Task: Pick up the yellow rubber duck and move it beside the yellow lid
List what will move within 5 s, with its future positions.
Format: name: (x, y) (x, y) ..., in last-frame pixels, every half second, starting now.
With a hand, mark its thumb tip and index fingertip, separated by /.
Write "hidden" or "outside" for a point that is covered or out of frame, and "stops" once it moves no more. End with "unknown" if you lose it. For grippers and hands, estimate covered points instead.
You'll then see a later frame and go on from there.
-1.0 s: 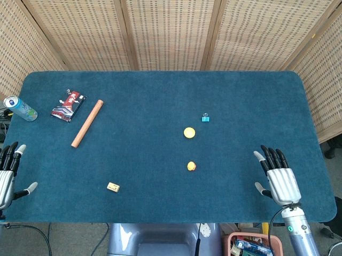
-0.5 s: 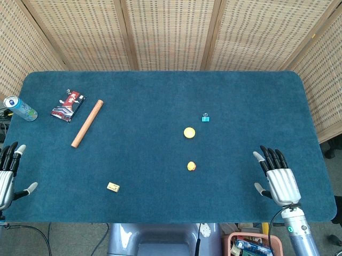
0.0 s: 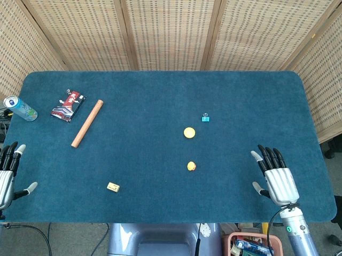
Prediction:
yellow rubber duck: (191, 166) (191, 166) (191, 166) (191, 166) (191, 167) (192, 169) (191, 164) (187, 151) (186, 138) (190, 131) (190, 131)
left robot hand: (36, 183)/(25, 145) (35, 182)/(22, 145) (35, 182)/(21, 144) (35, 182)/(21, 143) (35, 182)/(22, 143) (34, 181)/(21, 143) (34, 181)/(20, 143) (32, 180)/(17, 142) (28, 178)/(13, 140) stops
right robot hand: (253, 182)/(252, 151) (229, 178)/(223, 156) (200, 176)/(194, 160) (194, 174)/(189, 159) (195, 173)/(190, 160) (194, 174)/(190, 163) (192, 169)/(189, 159) (189, 156)/(186, 146) (189, 143)/(186, 133) (193, 136)/(190, 126) (195, 138)/(192, 127)

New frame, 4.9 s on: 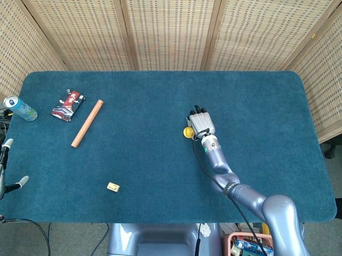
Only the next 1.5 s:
left robot hand: (28, 177)/(12, 139) (30, 178)/(15, 141) (32, 180)/(18, 142) (34, 181)/(21, 143)
right robot hand: (192, 136)/(190, 126) (204, 145)/(200, 129) (216, 153)/(211, 131) (228, 162)/(222, 133)

